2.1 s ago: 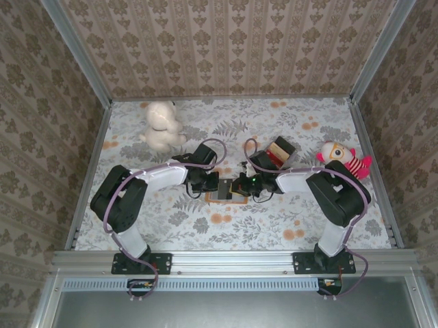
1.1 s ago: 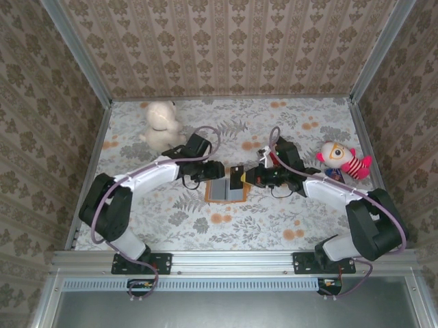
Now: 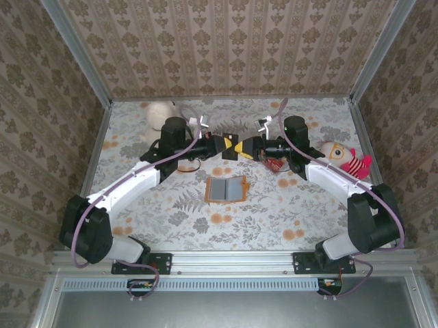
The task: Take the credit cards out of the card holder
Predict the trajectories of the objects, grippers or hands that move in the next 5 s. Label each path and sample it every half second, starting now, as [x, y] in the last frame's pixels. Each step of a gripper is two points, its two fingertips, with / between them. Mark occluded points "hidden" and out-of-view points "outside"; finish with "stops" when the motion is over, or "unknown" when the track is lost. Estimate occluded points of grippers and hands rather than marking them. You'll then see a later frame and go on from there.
black credit card with chip: [230, 146] [229, 145] [246, 131] [269, 130] [284, 134] [285, 140] [285, 145] stops
robot's left gripper: [230, 144]/[230, 144] [229, 143]/[229, 143] [198, 159]/[213, 149] [180, 170]/[201, 163] [180, 171]/[201, 166] [181, 172]/[202, 166] [182, 172]/[202, 167] [182, 173]/[203, 168] [183, 173]/[203, 168] [189, 177]/[210, 172] [208, 185]/[219, 183]
robot's right gripper: [235, 149]/[236, 150] [233, 143]/[233, 143] [250, 128]/[250, 128] [275, 119]/[275, 119] [285, 133]/[285, 133] [286, 142]/[286, 142] [284, 144]/[284, 144] [282, 144]/[282, 144] [281, 139]/[283, 137] [273, 129]/[281, 126] [244, 165]/[253, 165]

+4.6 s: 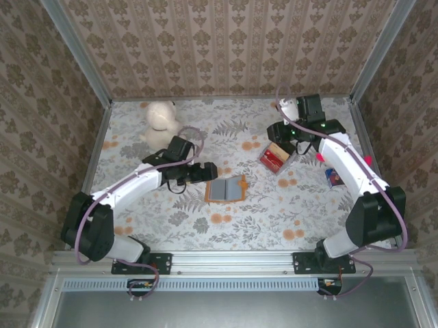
robot's left gripper: [194, 179]/[214, 175] [209, 186]/[219, 184] [209, 192]/[217, 190] [209, 193]/[215, 192] [210, 192]/[216, 191] [210, 189]/[215, 188] [211, 192]/[216, 191] [211, 192]/[218, 191] [214, 192]/[218, 191] [215, 192]/[216, 192] [217, 187]/[219, 186]
robot's right gripper: [269, 132]/[277, 129] [240, 173]/[249, 174] [229, 186]/[238, 188] stops

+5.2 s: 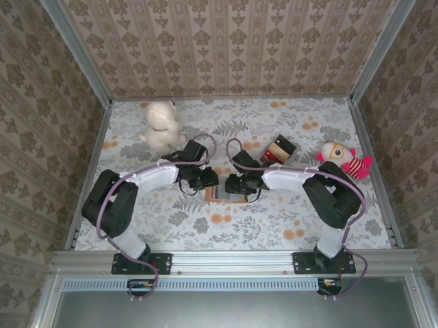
robot's left gripper: [213, 185]/[217, 184] [216, 189]/[221, 187] [217, 188]/[224, 185] [218, 183]/[224, 180] [217, 181]/[221, 180] [218, 177]/[223, 176] [222, 175]/[226, 174] [226, 175]/[227, 174] [216, 180]/[220, 178] [216, 191]/[220, 190] [216, 191]/[221, 188]

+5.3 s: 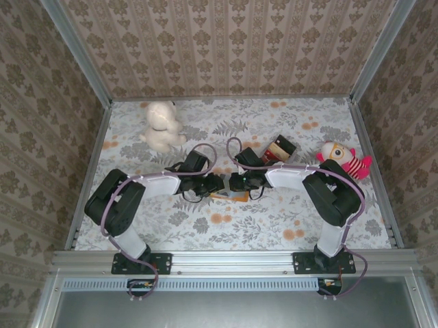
robot's left gripper: [218, 190]/[223, 188] [223, 190]/[225, 189] [230, 189]/[235, 187] [236, 188]/[242, 186] [227, 184]/[230, 183] [225, 184]/[228, 183] [224, 185]/[227, 184] [234, 186]/[236, 186] [217, 182]/[219, 181] [213, 187]/[214, 186] [213, 187]/[214, 187]
robot's right gripper: [232, 187]/[235, 186] [233, 187]/[237, 187] [242, 174]/[252, 176] [253, 169]/[265, 172] [242, 179]/[249, 180] [233, 177]/[241, 178] [229, 179]/[236, 181] [243, 172]/[250, 174] [234, 181]/[238, 182] [229, 184]/[233, 186] [228, 186]/[231, 188]

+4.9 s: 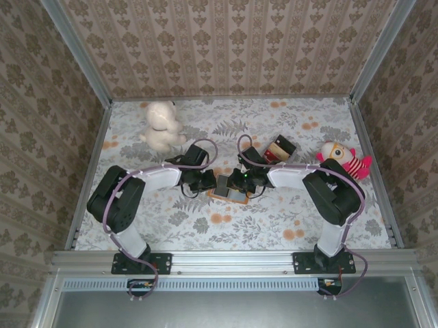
plain black credit card: [222, 187] [220, 186] [220, 186] [221, 187] [222, 187] [223, 187] [224, 187] [227, 185] [233, 181] [234, 174] [229, 163]
robot's left gripper: [213, 187]/[214, 187] [210, 190]/[211, 190] [211, 186]/[212, 186] [212, 187]/[213, 187] [212, 187]/[215, 186] [215, 185]/[216, 185] [215, 186]/[215, 186] [213, 186]/[216, 186] [211, 185]/[216, 184] [213, 178]/[225, 172] [226, 165]/[230, 161]
robot's right gripper: [228, 186]/[231, 188] [225, 183]/[228, 184] [227, 184]/[229, 185] [226, 185]/[228, 186] [231, 186]/[231, 186] [231, 186]/[233, 187] [229, 186]/[231, 187] [235, 183]/[235, 183] [244, 181]/[244, 181] [240, 173]/[240, 173] [235, 162]/[235, 162]

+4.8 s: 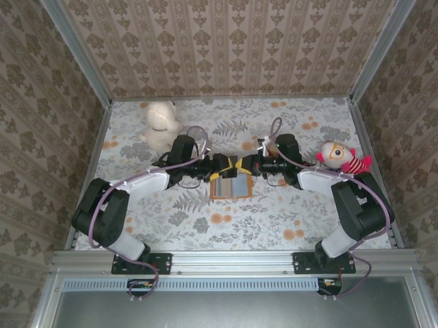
plain black credit card: [230, 167] [228, 159] [230, 154] [241, 149] [260, 145] [280, 141] [285, 142] stops
robot's left gripper: [222, 173]/[231, 166] [225, 161]/[226, 160] [225, 159]/[226, 158] [193, 168]/[207, 158] [174, 169]/[194, 162] [175, 170]/[196, 165] [178, 170]/[198, 165] [180, 169]/[199, 163] [184, 170]/[203, 164] [205, 181]/[216, 178] [212, 186]/[220, 183]
robot's right gripper: [237, 166]/[237, 166] [233, 157]/[234, 159] [229, 156]/[229, 156] [247, 136]/[247, 136] [282, 129]/[282, 129] [284, 135]/[284, 135] [284, 141]/[284, 141] [285, 142]/[287, 141] [284, 136]/[288, 133] [272, 139]/[282, 138] [242, 170]/[251, 172]

